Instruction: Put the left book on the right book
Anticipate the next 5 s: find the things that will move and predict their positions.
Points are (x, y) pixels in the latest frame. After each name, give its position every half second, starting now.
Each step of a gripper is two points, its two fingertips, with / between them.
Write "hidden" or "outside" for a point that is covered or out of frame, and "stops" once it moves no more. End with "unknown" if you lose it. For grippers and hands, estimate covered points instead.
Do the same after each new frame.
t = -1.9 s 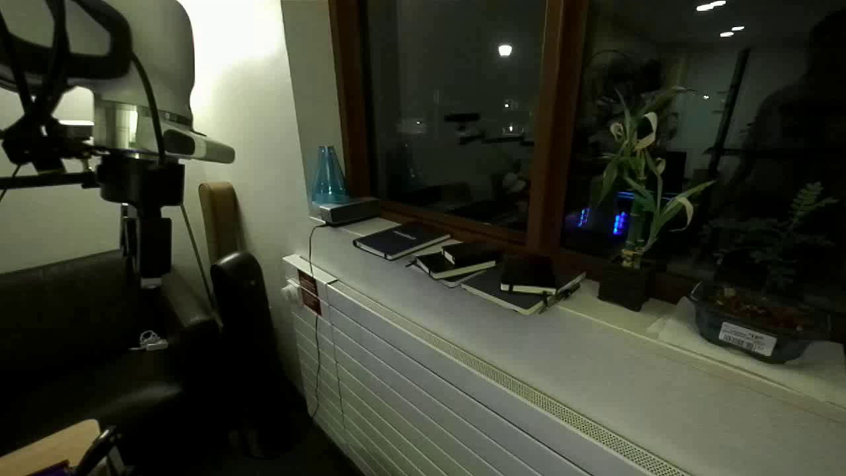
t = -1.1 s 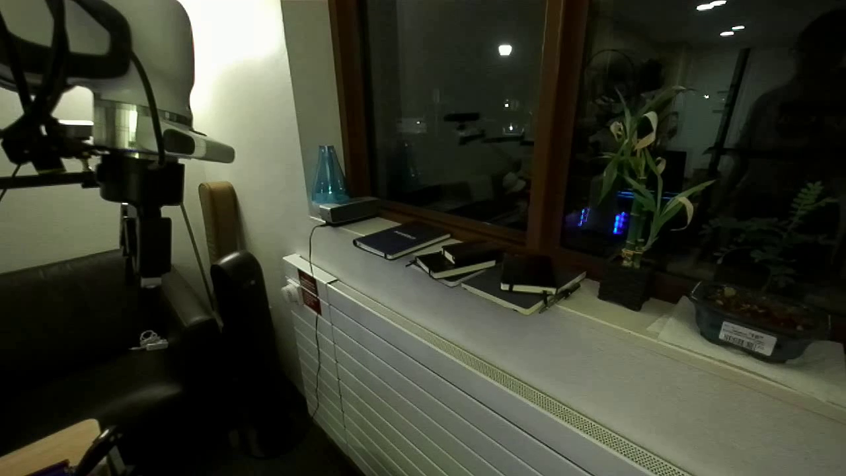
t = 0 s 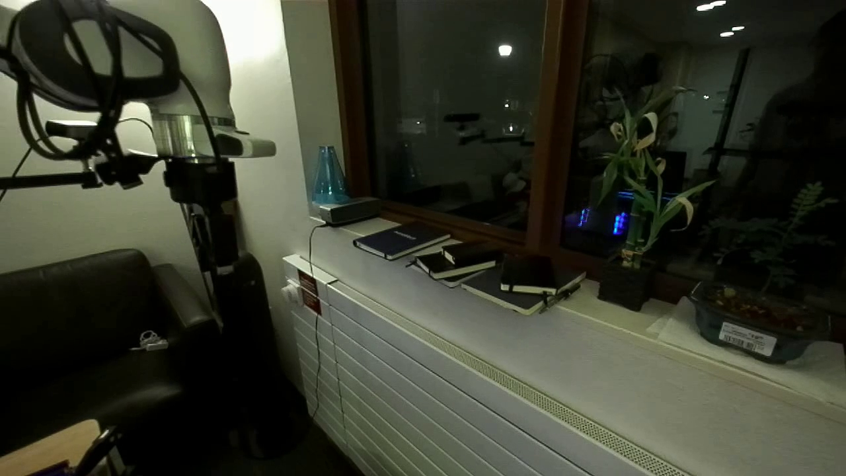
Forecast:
gripper: (221, 292)/(208, 274) (283, 267)/(270, 251) (311, 262)/(293, 252) (347, 257)/(325, 259) (358, 238)/(335, 256) (364, 226)/(346, 257) (365, 219)/(352, 256) (373, 215)/(365, 254) (377, 222)/(375, 259) (370, 225)/(372, 259) (375, 219)/(377, 253)

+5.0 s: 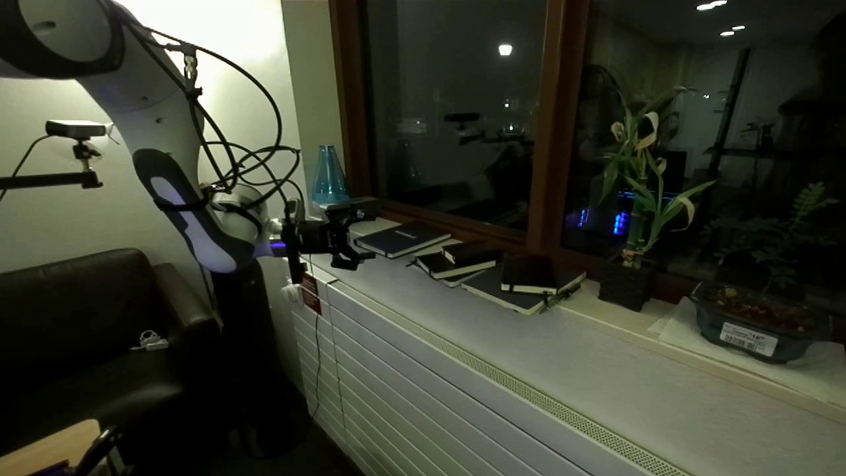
gripper: (375, 219)/(377, 253) (377, 220)/(380, 254) (383, 222)/(384, 256) (376, 224)/(376, 257) (376, 223)/(373, 256) (380, 219)/(377, 252) (382, 219)/(377, 254) (382, 216)/(375, 251) (382, 209)/(376, 244) (381, 199)/(377, 235) (386, 192)/(381, 227)

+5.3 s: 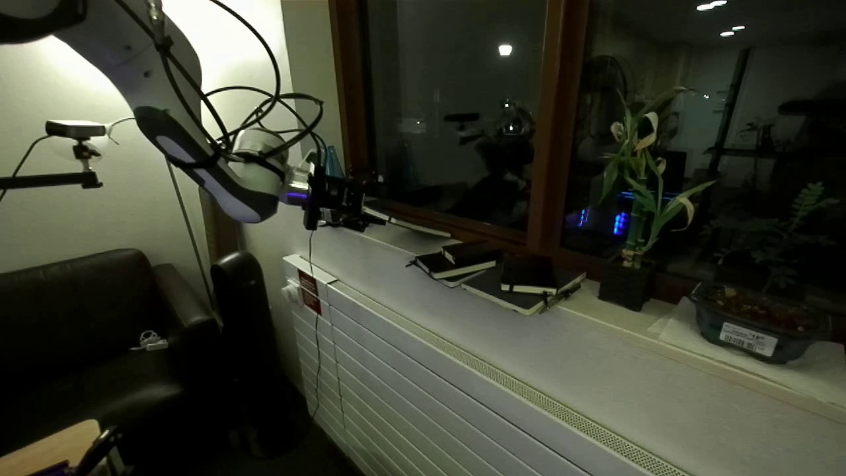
dark blue hardcover book: (406, 221) (405, 221) (404, 222) (407, 216) (414, 197) (418, 175) (428, 180) (440, 188) (451, 196) (454, 195) (461, 194)
gripper: (393, 186)/(386, 220) (395, 193)/(384, 226) (395, 212)/(386, 230) (394, 219)/(389, 227) (403, 191)/(401, 199) (404, 167)/(402, 176) (410, 170)/(409, 179) (427, 179)/(426, 189) (436, 190)/(435, 200) (438, 192)/(437, 202) (447, 186)/(447, 197)

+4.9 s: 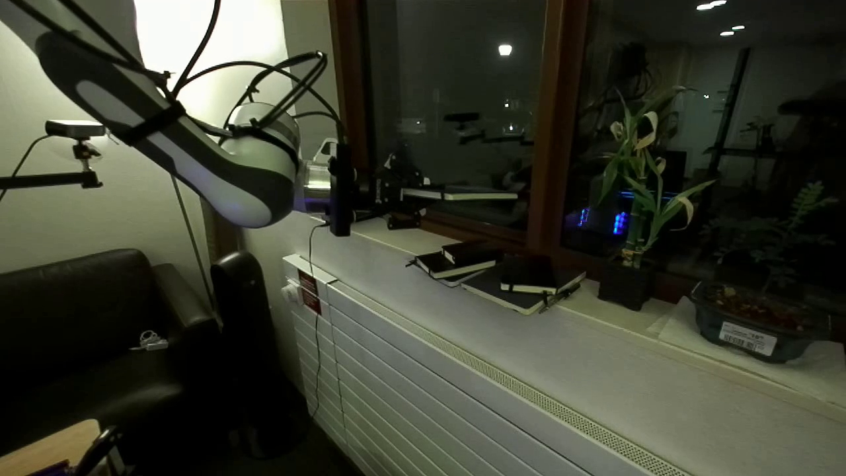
dark blue hardcover book: (457, 192) (469, 202) (459, 222) (467, 229) (470, 235) (470, 240) stops
gripper: (443, 187)/(442, 198) (454, 199)/(454, 209) (446, 220)/(445, 229) (451, 223)/(450, 233) (455, 233)/(454, 242) (451, 227)/(446, 251) (442, 219)/(431, 259) (410, 226)/(387, 255) (349, 239)/(323, 250) (296, 235)/(275, 235) (252, 197)/(239, 196)

